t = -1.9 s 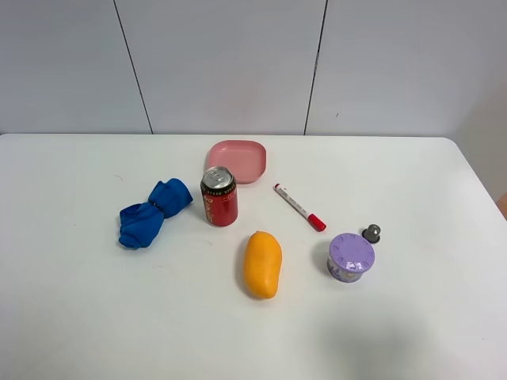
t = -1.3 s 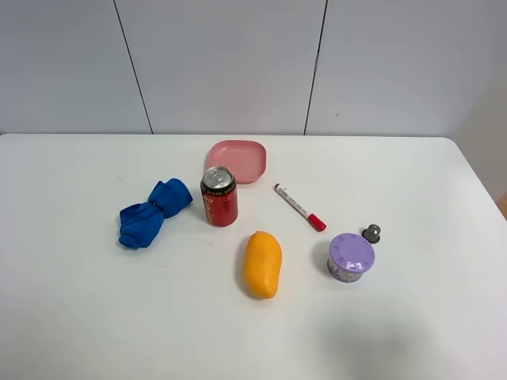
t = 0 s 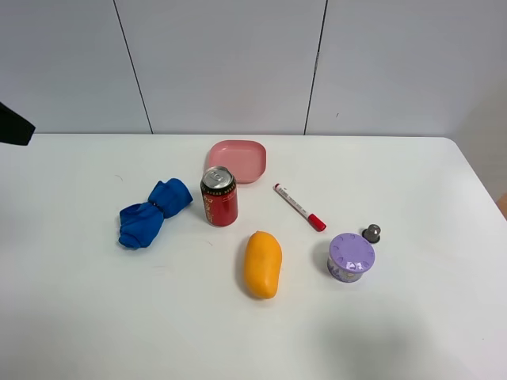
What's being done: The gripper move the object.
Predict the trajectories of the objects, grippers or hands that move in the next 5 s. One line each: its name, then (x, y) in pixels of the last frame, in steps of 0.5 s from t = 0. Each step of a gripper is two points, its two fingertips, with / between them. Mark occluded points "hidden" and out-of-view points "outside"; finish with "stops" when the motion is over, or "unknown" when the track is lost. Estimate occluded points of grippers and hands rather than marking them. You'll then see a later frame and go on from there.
blue rolled cloth: (155, 212) (155, 212) (155, 212) (155, 212) (155, 212) (151, 209) (132, 158) (213, 103) (296, 72) (323, 113) (349, 154)
black robot gripper: (31, 137)/(29, 134) (107, 179)/(104, 176) (147, 195)/(143, 192) (161, 202)/(152, 195) (165, 217)/(151, 203) (160, 216)/(148, 204) (143, 165)/(130, 153) (223, 113)/(210, 100) (306, 88)/(291, 73) (332, 136)/(319, 122) (359, 184)/(347, 170)

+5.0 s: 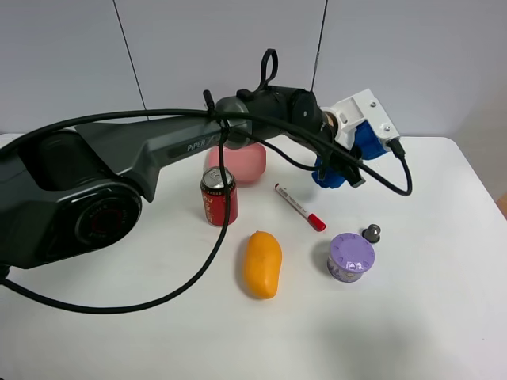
blue rolled cloth: (349, 154) (345, 170) (342, 182) (347, 181) stops
black robot gripper: (359, 184)/(347, 170) (354, 198)/(342, 184) (350, 209)/(339, 194) (363, 193)/(337, 176) (360, 47)/(336, 44) outside outside outside outside outside outside

